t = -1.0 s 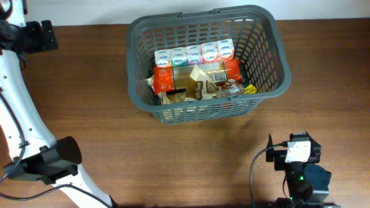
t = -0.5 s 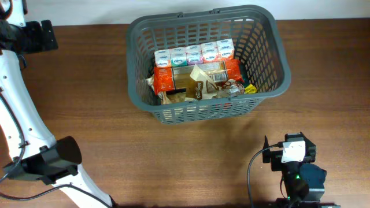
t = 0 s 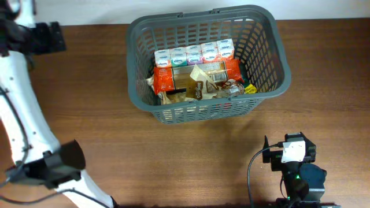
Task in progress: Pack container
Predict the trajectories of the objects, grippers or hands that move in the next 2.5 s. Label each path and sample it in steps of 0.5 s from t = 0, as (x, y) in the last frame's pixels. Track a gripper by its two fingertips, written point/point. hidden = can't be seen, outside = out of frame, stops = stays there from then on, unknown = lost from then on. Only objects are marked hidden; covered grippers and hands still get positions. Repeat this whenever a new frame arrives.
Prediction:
robot's left gripper: (28, 44)/(66, 40) (77, 59)/(119, 66) (89, 110)/(126, 114) (103, 127)/(135, 130) (96, 128)/(128, 130) (96, 128)/(128, 130)

